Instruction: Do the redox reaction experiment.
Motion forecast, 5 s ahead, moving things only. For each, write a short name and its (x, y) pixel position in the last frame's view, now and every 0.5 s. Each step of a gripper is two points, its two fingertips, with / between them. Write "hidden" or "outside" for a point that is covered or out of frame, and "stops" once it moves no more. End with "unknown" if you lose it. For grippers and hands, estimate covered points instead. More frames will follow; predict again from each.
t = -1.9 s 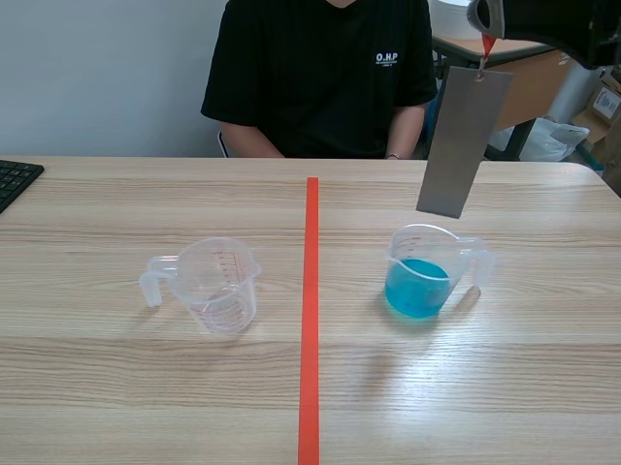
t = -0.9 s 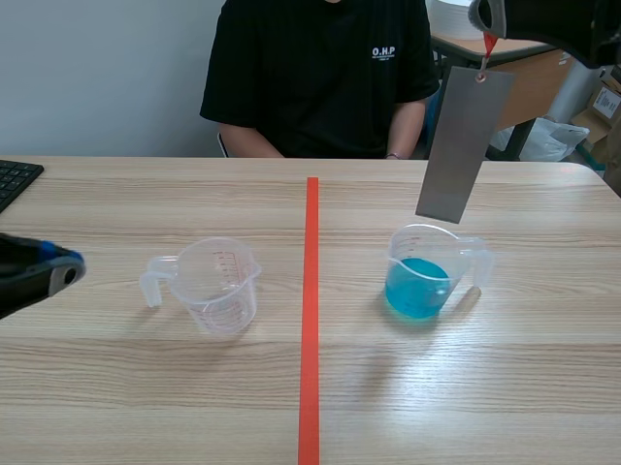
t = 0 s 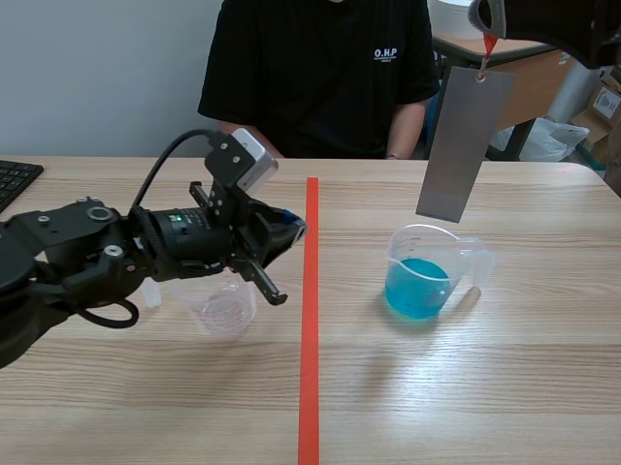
metal plate with red tab: (463, 139) (463, 139) (463, 139) (463, 139) (463, 139) (463, 139) (463, 139) (463, 139) (463, 139) (463, 139) (403, 129)
robot's left gripper: (297, 222)/(297, 222) (351, 229)/(351, 229) (387, 220)/(387, 220) (402, 196)/(402, 196) (401, 200)/(401, 200) (403, 203)/(403, 203) (403, 203)/(403, 203) (303, 188)/(303, 188) (110, 239)/(110, 239) outside outside
robot's right gripper: (482, 11)/(483, 9) (482, 11)/(483, 9) (482, 11)/(483, 9) (482, 11)/(483, 9) (482, 11)/(483, 9) (482, 11)/(483, 9) (482, 11)/(483, 9) (482, 11)/(483, 9) (482, 11)/(483, 10) (482, 11)/(483, 10) (426, 1)/outside

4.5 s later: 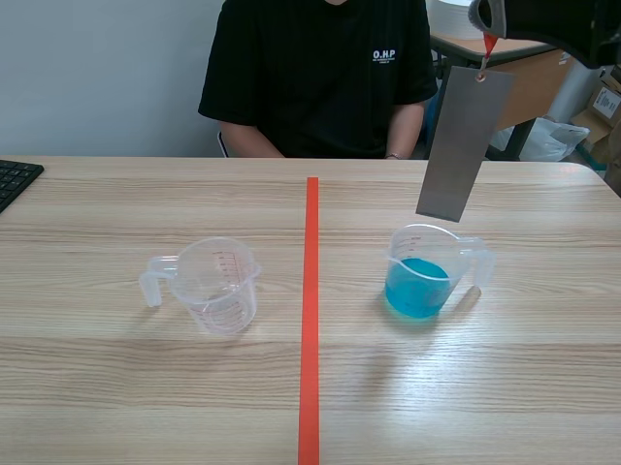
metal plate with red tab: (463, 139) (403, 129) (302, 123) (226, 175) (191, 190) (201, 197) (219, 229) (221, 246) (191, 291) (184, 300) (184, 299)
robot's right gripper: (482, 11)/(483, 10) (426, 1)/outside outside (191, 60)/(193, 59) (148, 80)/(150, 78) (161, 95)/(163, 93) (185, 145)/(187, 144) (190, 172)/(191, 171) (108, 224)/(155, 171) (22, 220)/(101, 159) (208, 193)/(266, 132)

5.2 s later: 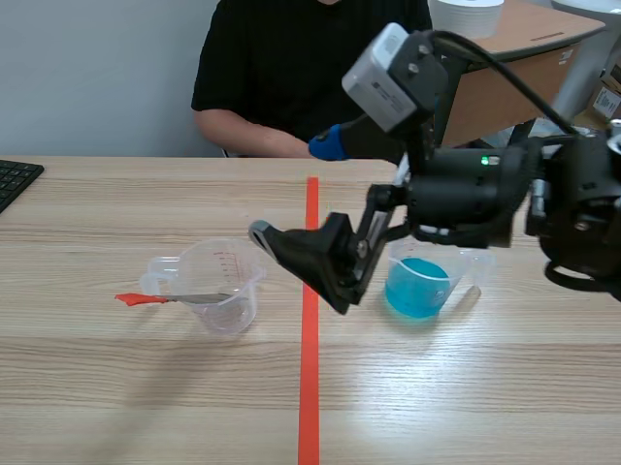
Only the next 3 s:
robot's left gripper: outside outside outside/(25, 338) (5, 233)/(79, 301) (11, 211)/(90, 273) stops
robot's right gripper: (261, 229)/(313, 155) (357, 375)/(392, 257) (438, 324)/(484, 209) (490, 279)/(554, 182) (493, 276)/(558, 179) (496, 282)/(559, 186) (496, 282)/(559, 186)

